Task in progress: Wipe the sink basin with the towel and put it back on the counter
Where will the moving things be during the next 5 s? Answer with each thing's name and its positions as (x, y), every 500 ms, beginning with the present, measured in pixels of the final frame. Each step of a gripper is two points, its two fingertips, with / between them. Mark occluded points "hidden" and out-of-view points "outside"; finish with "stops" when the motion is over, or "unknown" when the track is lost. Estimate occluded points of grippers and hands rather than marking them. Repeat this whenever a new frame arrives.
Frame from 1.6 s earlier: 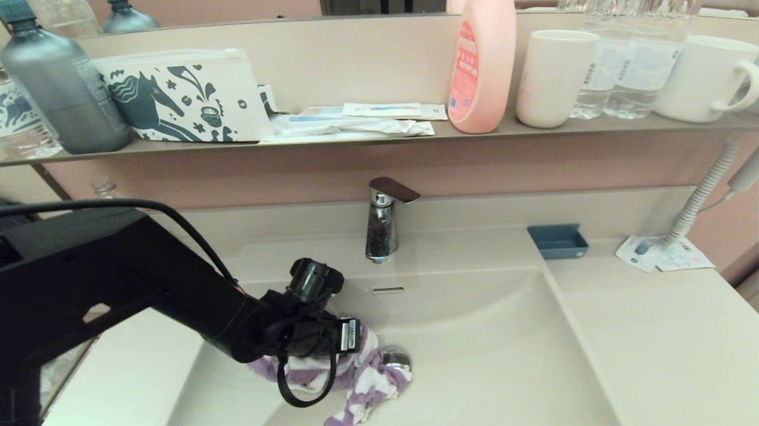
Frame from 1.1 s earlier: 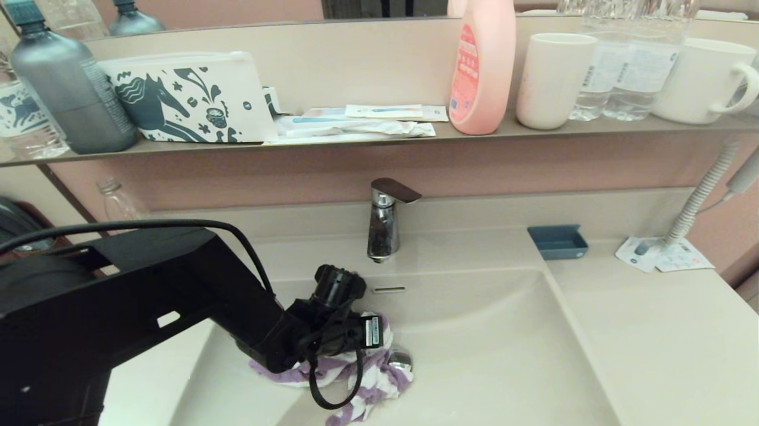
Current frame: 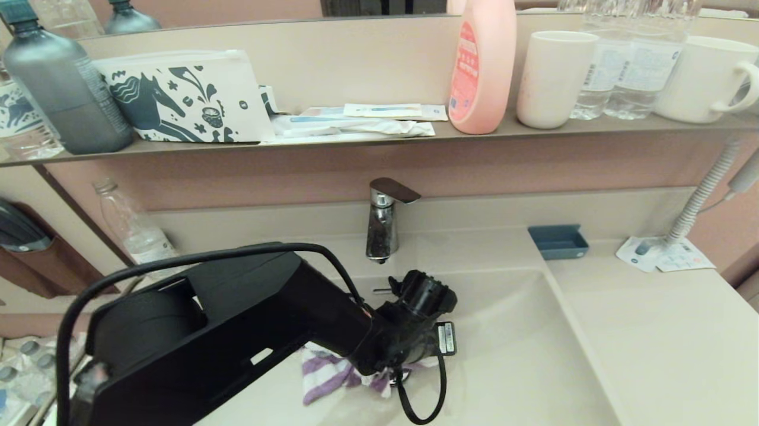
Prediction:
purple and white striped towel: (368, 364) hidden hidden (358, 373) (353, 400) (342, 397) (345, 373) (347, 347) (321, 315) (321, 303) (326, 301)
robot's left gripper: (438, 344)/(441, 344) (466, 362)/(469, 362) (454, 412)/(457, 412) outside outside (322, 400)/(326, 401) (318, 341)/(322, 341) (334, 306)/(337, 307) (298, 260)/(300, 261) (303, 234)/(306, 235) (315, 243)/(318, 243)

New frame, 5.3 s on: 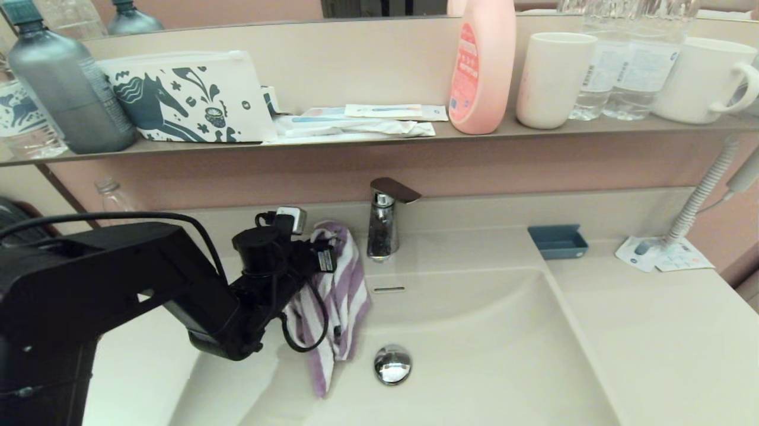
purple and white striped towel: (330, 301) (344, 301) (349, 301) (351, 302) (320, 298) (304, 299) (301, 299) (326, 298) (336, 298) (328, 300) (320, 302)
robot's left gripper: (330, 245)/(333, 245) (354, 251)/(356, 251) (368, 249)/(370, 249) (347, 255)/(349, 255) (293, 255)/(295, 255) (253, 257)/(256, 257) (289, 253)/(291, 254) (334, 251)/(336, 251) (330, 250)/(332, 250) (266, 267)/(268, 267) (258, 263)/(260, 264)

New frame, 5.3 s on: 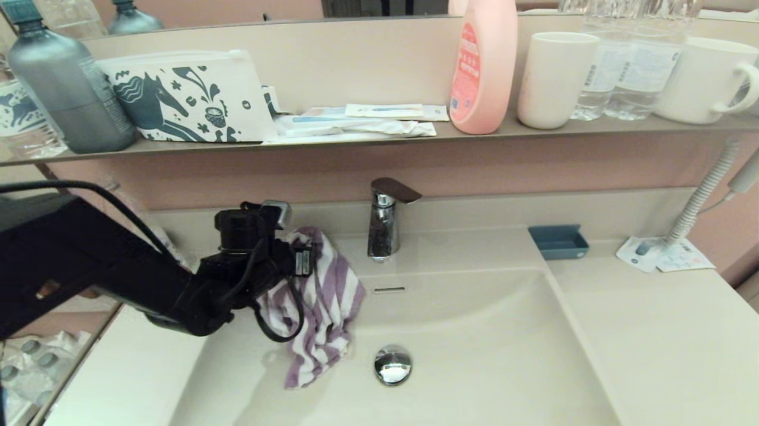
purple and white striped towel: (314, 303) (337, 302) (324, 302) (287, 308) (243, 323) (145, 335) (62, 349) (36, 372) (50, 396) (74, 407) (91, 402)
robot's left gripper: (304, 261)/(307, 261) (347, 256)/(349, 256) (297, 264)/(300, 264) (239, 268)/(242, 268) (178, 285)/(182, 285) (52, 283)/(58, 283) outside outside outside outside/(2, 418) outside/(39, 415)

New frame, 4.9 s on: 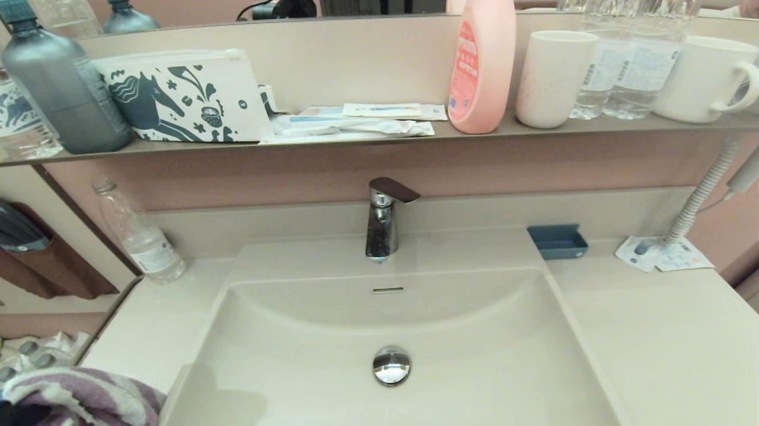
purple and white striped towel: (85, 402) (122, 398) stops
robot's left gripper: outside/(37, 417) outside/(51, 393) (7, 382)/(63, 377) (117, 377)/(119, 377) (70, 425)/outside outside outside outside outside stops

